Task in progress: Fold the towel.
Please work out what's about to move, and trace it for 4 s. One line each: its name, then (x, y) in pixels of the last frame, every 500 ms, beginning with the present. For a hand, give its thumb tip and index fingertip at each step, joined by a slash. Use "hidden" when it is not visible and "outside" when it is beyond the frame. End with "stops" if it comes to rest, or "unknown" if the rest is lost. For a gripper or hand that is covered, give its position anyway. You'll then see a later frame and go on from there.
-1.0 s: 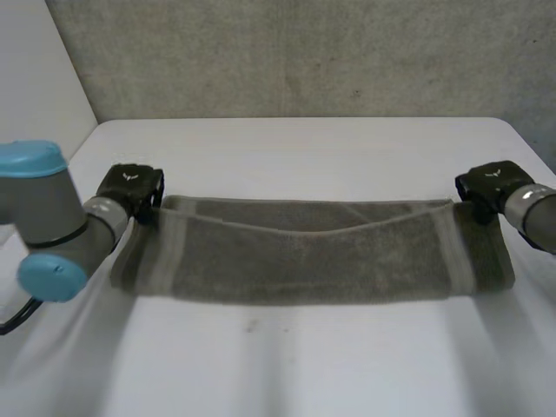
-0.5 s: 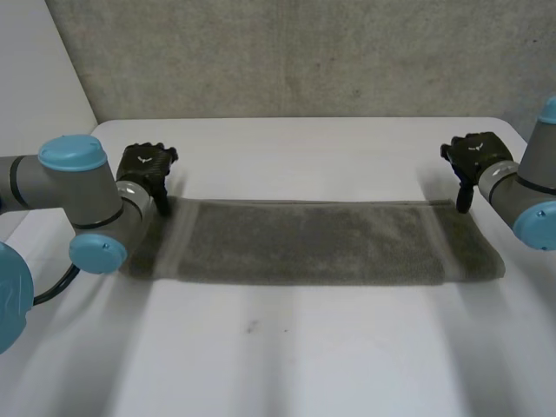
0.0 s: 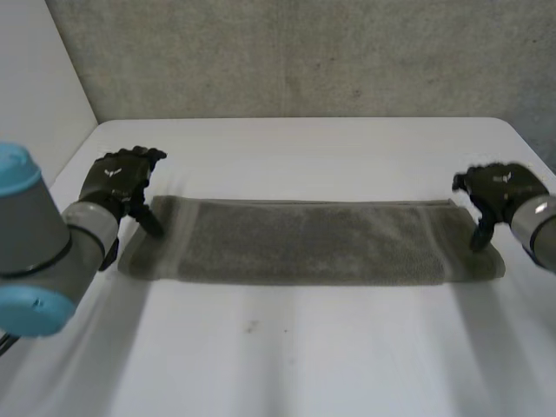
gray towel: (312, 242) (336, 245) (377, 253) (327, 254) (317, 254) (298, 249) (288, 257) (285, 258) (281, 260)
left robot hand: (160, 234)/(165, 155) (159, 245)/(162, 161) (159, 246)/(162, 162) (159, 247)/(162, 162) (166, 250)/(171, 165) (168, 245)/(174, 158) (203, 233)/(210, 144) (253, 267)/(261, 186) (242, 305)/(247, 230)
right robot hand: (475, 248)/(454, 187) (486, 274)/(469, 247) outside (248, 265)/(228, 231) (386, 297)/(359, 261) (292, 272)/(271, 245) (281, 284)/(251, 238) (341, 272)/(316, 199) (328, 298)/(306, 233)

